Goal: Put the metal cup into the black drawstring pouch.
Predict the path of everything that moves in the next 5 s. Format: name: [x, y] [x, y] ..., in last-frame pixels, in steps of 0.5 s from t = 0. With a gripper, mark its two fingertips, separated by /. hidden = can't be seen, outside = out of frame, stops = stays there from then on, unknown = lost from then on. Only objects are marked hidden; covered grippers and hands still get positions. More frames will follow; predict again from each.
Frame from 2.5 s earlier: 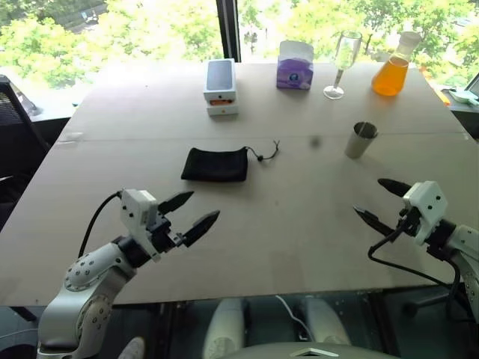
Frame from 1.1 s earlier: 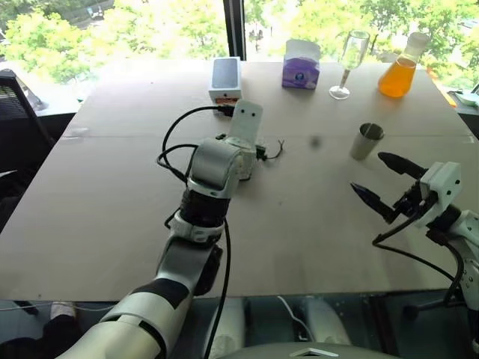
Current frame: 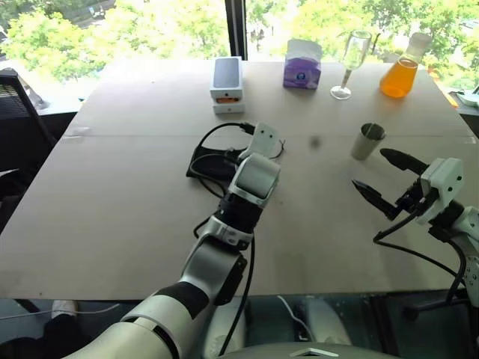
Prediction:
black drawstring pouch: [219, 163] [208, 163] [197, 161] [200, 155] [201, 157] [203, 160] [204, 160] [204, 159] [206, 157] [217, 158] [231, 161]
left gripper: [231, 162]/[244, 168] [222, 158]/[235, 164] [214, 159]/[226, 166] [202, 157]/[214, 167] [199, 162]/[212, 172] [197, 167]/[210, 176] [199, 166]/[211, 176] [207, 162]/[215, 169] [212, 159]/[218, 164] [222, 159]/[227, 163] [233, 160]/[237, 164]
right gripper: [379, 150]/[352, 179] [379, 152]/[351, 181] [378, 155]/[349, 183] [372, 157]/[344, 187] [363, 166]/[340, 200] [355, 176]/[336, 214] [353, 177]/[334, 215] [354, 177]/[334, 214] [355, 174]/[333, 209] [362, 151]/[339, 185] [368, 125]/[348, 159]

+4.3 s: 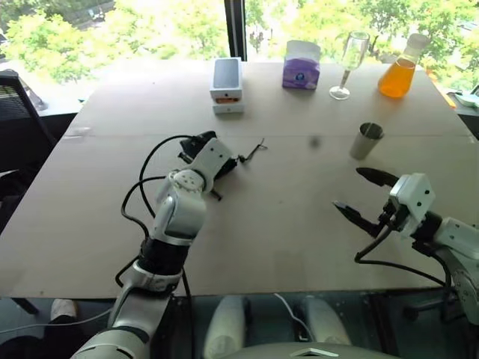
black drawstring pouch: [209, 156] [231, 161] [231, 161] [228, 161] [229, 161] [237, 165] [243, 163] [248, 153] [248, 139] [246, 137] [243, 138]
metal cup: [367, 141] [367, 141] [364, 140] [361, 139] [355, 138] [296, 160] [274, 171] [267, 167] [267, 151] [266, 143] [259, 146]
left gripper: [216, 159]/[221, 162] [233, 160]/[237, 164] [233, 160]/[237, 164] [231, 161]/[235, 164] [232, 161]/[235, 166] [245, 165]/[247, 170] [254, 163]/[255, 168] [262, 155]/[262, 161] [265, 149]/[266, 154] stops
right gripper: [356, 169]/[333, 202] [371, 124]/[347, 160] [364, 125]/[348, 157] [358, 128]/[348, 152] [351, 132]/[343, 145] [294, 153]/[286, 160] [272, 164]/[264, 171] [266, 162]/[259, 170] [269, 147]/[260, 155] [271, 139]/[261, 148] [266, 148]/[256, 158]

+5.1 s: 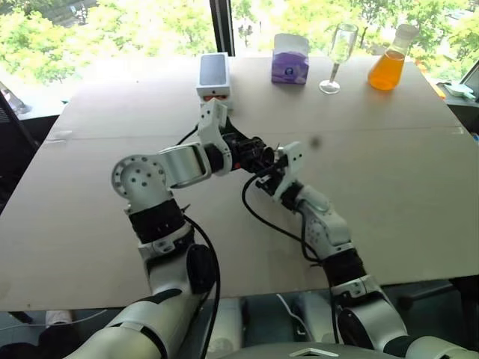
black drawstring pouch: [242, 140] [249, 131] [237, 146] [239, 147] [239, 154] [230, 174] [220, 171] [219, 170] [225, 169] [232, 168] [241, 174]
metal cup: [255, 150] [260, 141] hidden hidden hidden hidden hidden hidden hidden hidden hidden
left gripper: [264, 146]/[266, 152] [274, 135]/[276, 141] [258, 123]/[262, 127] [265, 126]/[270, 129] [265, 131]/[270, 135] [248, 158]/[253, 165] [238, 159]/[241, 166] [236, 158]/[239, 165] [240, 157]/[243, 163] [243, 156]/[247, 162] [228, 139]/[244, 145]
right gripper: [264, 155]/[254, 164] [269, 146]/[260, 154] [239, 150]/[233, 157] [241, 149]/[234, 156] [237, 155]/[230, 165] [245, 163]/[236, 184] [272, 160]/[258, 190] [275, 150]/[263, 175] [275, 132]/[267, 148] [275, 115]/[272, 122] [275, 104]/[274, 109]

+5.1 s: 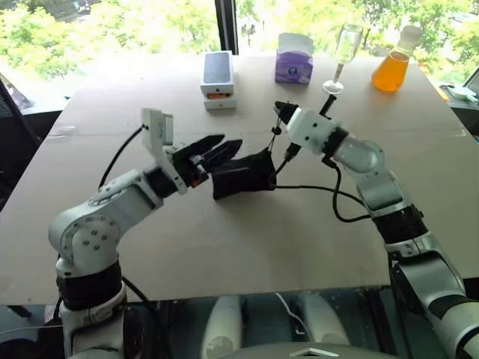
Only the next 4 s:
black drawstring pouch: [243, 175] [241, 175] [242, 175] [240, 183] [234, 191] [225, 188] [225, 183] [225, 179] [225, 179]
left gripper: [225, 135]/[242, 141] [262, 119]/[281, 135] [271, 119]/[276, 130] [268, 159]/[272, 166] [266, 179]/[271, 184] [254, 177]/[260, 183] [254, 170]/[272, 183] [171, 114]/[175, 117] [176, 173]/[201, 182]
right gripper: [275, 102]/[274, 108] [265, 91]/[263, 98] [259, 94]/[257, 101] [283, 86]/[281, 92] [303, 91]/[302, 97] [315, 113]/[314, 119] [314, 153]/[308, 166] [343, 165]/[326, 191] [360, 195]/[341, 222]

